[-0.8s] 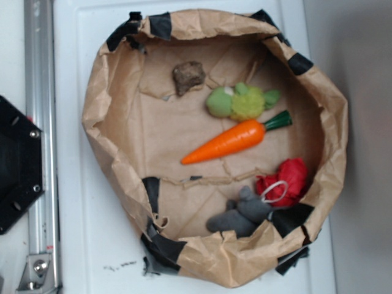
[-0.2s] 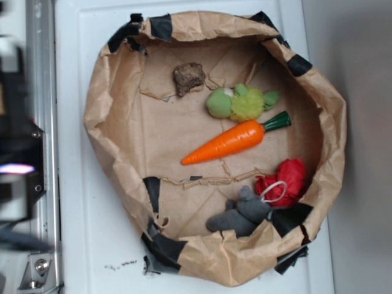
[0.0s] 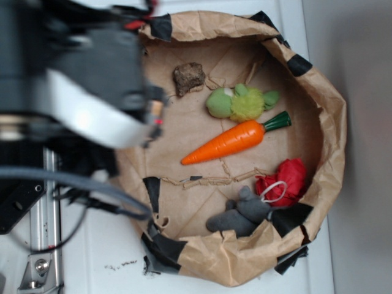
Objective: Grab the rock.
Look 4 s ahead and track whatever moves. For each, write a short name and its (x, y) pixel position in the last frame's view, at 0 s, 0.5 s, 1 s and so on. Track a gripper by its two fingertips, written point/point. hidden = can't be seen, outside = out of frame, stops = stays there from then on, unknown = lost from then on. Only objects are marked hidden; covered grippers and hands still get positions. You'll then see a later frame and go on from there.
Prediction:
black robot gripper: (116, 40)/(104, 168) (163, 49)/(145, 142) (189, 54)/(166, 121) (185, 50)/(156, 111) (183, 44)/(156, 96) (182, 41)/(159, 82) (186, 47)/(166, 84) (187, 54)/(171, 90) (194, 78)/(180, 123)

